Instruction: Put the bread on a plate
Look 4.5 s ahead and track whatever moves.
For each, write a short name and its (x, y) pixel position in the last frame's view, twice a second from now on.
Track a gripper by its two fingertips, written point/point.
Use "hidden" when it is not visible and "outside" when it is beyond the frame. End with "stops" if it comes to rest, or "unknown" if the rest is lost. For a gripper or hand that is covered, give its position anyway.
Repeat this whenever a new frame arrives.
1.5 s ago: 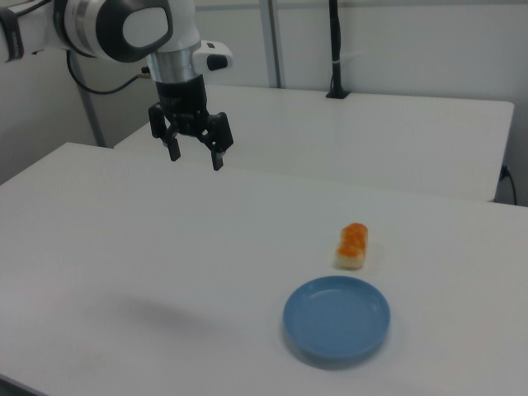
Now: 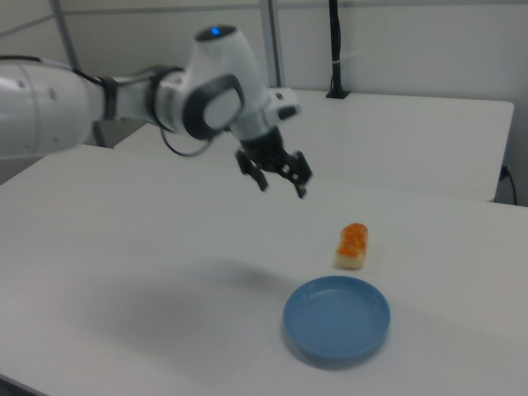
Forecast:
orange-topped bread: (352, 246) (352, 246) (352, 246) (352, 240) (352, 227) (335, 261) (329, 285) (326, 307) (323, 323) (323, 323)
gripper: (304, 197)/(269, 191) (360, 231)/(326, 226) (370, 253)/(337, 248) (368, 259)/(345, 255) (368, 237)/(352, 234) (348, 274)/(327, 270) (336, 320)/(311, 314) (351, 319)/(307, 307) (312, 227)/(272, 217) (227, 160)/(188, 157)

